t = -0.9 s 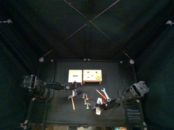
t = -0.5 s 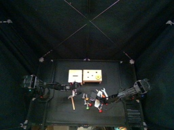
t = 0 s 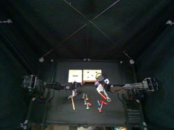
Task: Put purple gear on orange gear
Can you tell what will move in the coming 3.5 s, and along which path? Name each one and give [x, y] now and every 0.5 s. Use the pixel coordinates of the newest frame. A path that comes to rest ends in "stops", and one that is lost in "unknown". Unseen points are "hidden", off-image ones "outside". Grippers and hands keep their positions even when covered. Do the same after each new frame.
purple gear: [97, 84] [98, 78] stops
robot's right gripper: [97, 84] [99, 77] stops

